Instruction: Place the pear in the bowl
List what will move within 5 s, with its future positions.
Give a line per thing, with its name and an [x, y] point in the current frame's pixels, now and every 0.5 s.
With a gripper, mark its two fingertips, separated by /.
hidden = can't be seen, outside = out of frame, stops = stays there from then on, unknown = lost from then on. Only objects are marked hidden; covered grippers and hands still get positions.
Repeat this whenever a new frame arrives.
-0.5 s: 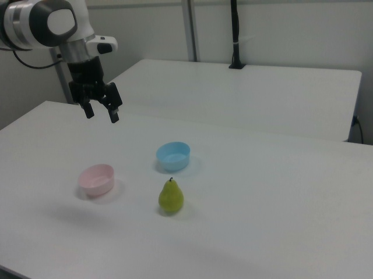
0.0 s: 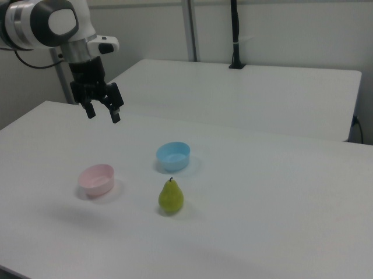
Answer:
green pear: [171, 197] [171, 197] [171, 197] [172, 197] [173, 197] [170, 186] [164, 169] [141, 160] [110, 156] [92, 156] [95, 163]
gripper: [116, 122]/[94, 118] [137, 126]/[111, 123] [163, 147]/[135, 144] [179, 185]/[153, 180] [186, 200]/[162, 196] [183, 200]/[165, 197] [178, 179]/[160, 177] [142, 151]/[126, 149] [101, 149]/[86, 147] [101, 164]/[87, 162] [103, 179]/[89, 177]

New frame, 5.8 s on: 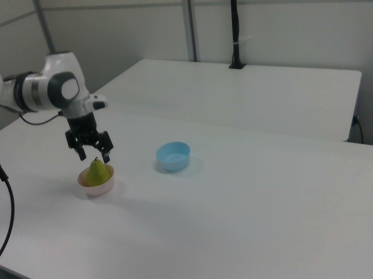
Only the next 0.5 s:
gripper: [107, 163]/[85, 161] [127, 126]/[104, 123]

